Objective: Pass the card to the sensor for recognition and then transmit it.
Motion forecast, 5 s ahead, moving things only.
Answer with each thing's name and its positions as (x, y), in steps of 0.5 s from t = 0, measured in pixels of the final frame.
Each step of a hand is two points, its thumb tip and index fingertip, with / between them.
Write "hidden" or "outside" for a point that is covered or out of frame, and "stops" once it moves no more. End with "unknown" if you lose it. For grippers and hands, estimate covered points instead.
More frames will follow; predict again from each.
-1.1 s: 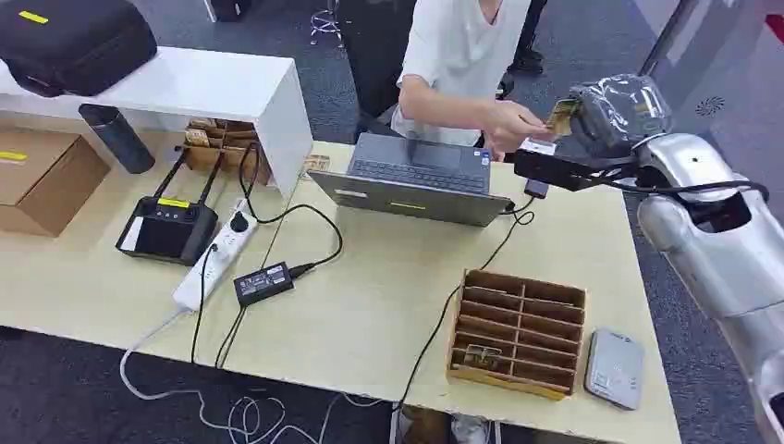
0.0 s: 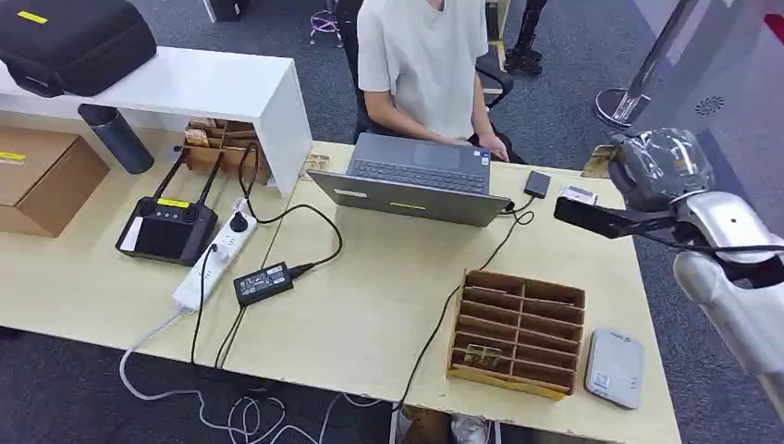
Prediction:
gold card: (600, 161) (639, 185) (658, 223) (663, 259) (652, 294) (638, 324) (624, 345) (617, 360) (624, 368) (630, 376) (627, 375)
grey card reader: (615, 369) (615, 369) (615, 369) (615, 369) (615, 369) (615, 369) (615, 369) (615, 369) (614, 367) (614, 366) (613, 334)
black smartphone: hidden (479, 121) (475, 140) (470, 141) stops
five-fingered robot hand: (611, 164)/(608, 148) (653, 188)/(650, 172) (673, 228)/(673, 213) (677, 264)/(676, 250) (666, 299)/(666, 286) (653, 329)/(655, 314) (638, 348)/(642, 332) (632, 363)/(636, 347) (636, 371)/(639, 356) (641, 380)/(642, 365) (638, 379)/(641, 364)
human hand on the left: (470, 145)/(478, 153) (463, 113)/(472, 130) (463, 130)/(459, 145) (457, 135)/(452, 146) (461, 135)/(456, 146) (459, 139)/(454, 148) stops
human hand on the right: (495, 152)/(506, 162) (483, 140)/(496, 159) (489, 139)/(496, 159) (484, 139)/(494, 158) stops

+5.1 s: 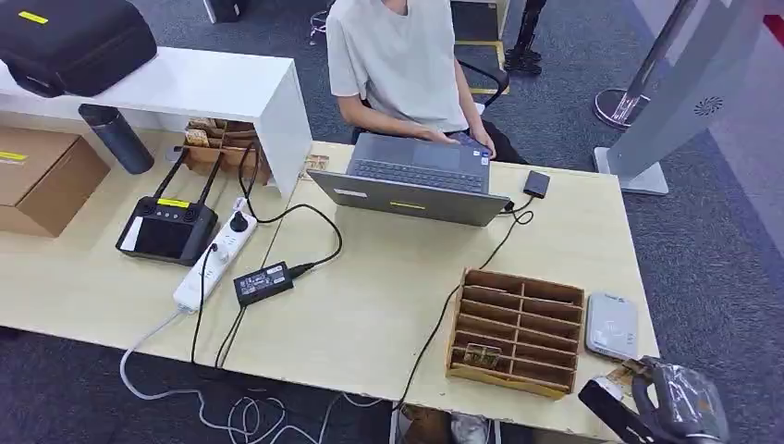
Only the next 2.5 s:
gold card: (626, 374) (655, 269) (628, 183) (584, 124) (564, 117) hidden
five-fingered robot hand: (637, 379)/(641, 363) (670, 274)/(673, 259) (642, 186)/(644, 170) (596, 126)/(596, 109) (576, 121)/(567, 103) (577, 119)/(564, 77)
human hand on the right: (481, 142)/(491, 158) (480, 142)/(491, 158) (522, 132)/(529, 151) (564, 119)/(566, 143) (527, 117)/(527, 140) (377, 137)/(365, 145)

